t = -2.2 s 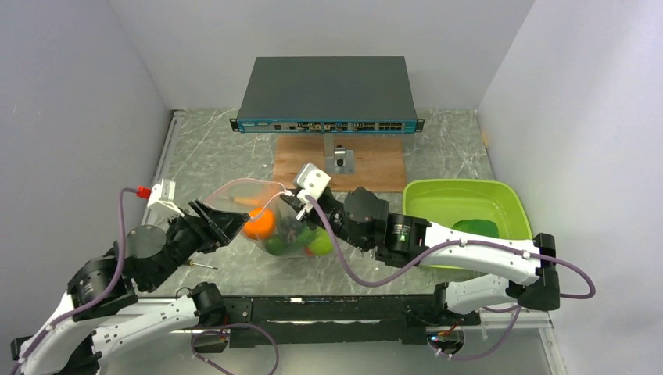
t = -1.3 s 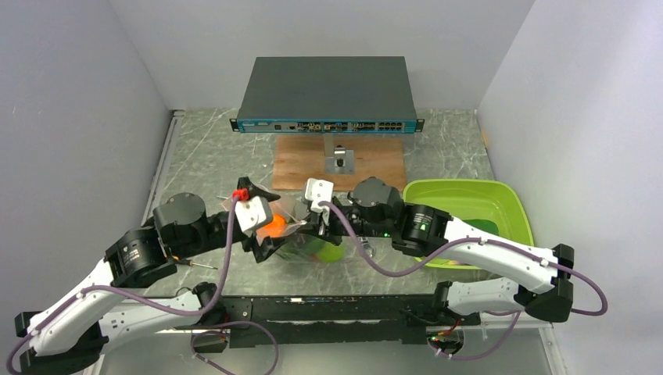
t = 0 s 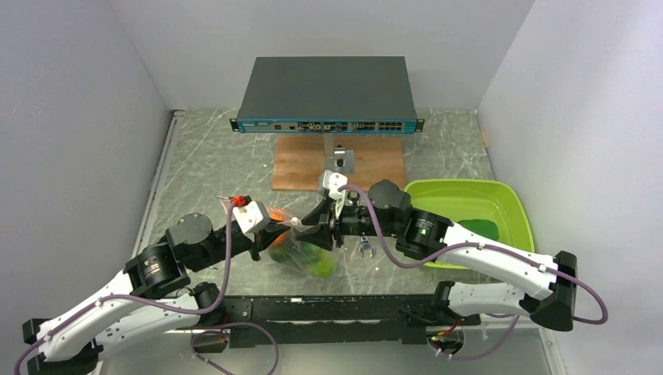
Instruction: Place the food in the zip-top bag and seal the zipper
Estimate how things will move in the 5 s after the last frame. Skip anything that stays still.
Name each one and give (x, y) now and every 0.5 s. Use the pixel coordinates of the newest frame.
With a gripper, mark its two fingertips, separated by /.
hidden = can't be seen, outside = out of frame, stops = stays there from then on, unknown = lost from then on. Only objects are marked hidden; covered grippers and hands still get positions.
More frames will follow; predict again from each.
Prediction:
robot's left gripper: (290, 225)/(290, 225) (287, 218)/(297, 237) (305, 219)/(309, 243) (301, 224)/(306, 252) (299, 225)/(303, 239) (301, 227)/(304, 238) (303, 235)/(303, 235) (303, 230)/(303, 230) (284, 234)/(284, 234) (293, 243)/(293, 243) (293, 246)/(293, 246)
robot's right gripper: (296, 236)/(299, 223) (295, 229)/(295, 229) (297, 240)/(297, 239) (299, 243)/(299, 243) (299, 244)/(299, 243) (299, 244)/(299, 243) (298, 244)/(298, 238) (301, 234)/(301, 234) (320, 212)/(320, 212) (300, 243)/(301, 231) (296, 249)/(295, 245)

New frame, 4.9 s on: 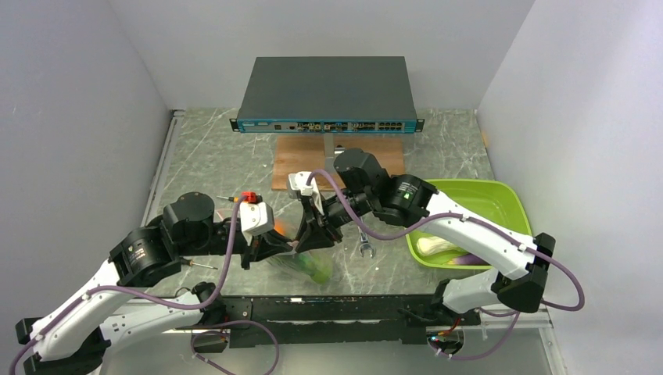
clear zip-top bag of food: (296, 254) (296, 254) (300, 248) (304, 241) (301, 247) (302, 254) (302, 252) (301, 246) (287, 238) (241, 235) (276, 239)
robot's left gripper: (292, 246)/(292, 246) (294, 247)/(294, 247) (291, 230)/(291, 230) (271, 225)/(271, 226) (246, 236)/(246, 236) (269, 237)/(269, 237) (267, 235)/(267, 235) (251, 231)/(252, 232) (188, 220)/(206, 236) (173, 224)/(194, 242) (210, 224)/(233, 242)
robot's right gripper: (296, 250)/(295, 244) (295, 248)/(295, 247) (316, 211)/(316, 211) (354, 192)/(354, 192) (340, 198)/(350, 190) (284, 242)/(291, 207) (280, 228)/(280, 228) (292, 217)/(292, 217) (274, 209)/(274, 209) (248, 196)/(248, 196) (346, 222)/(349, 222)

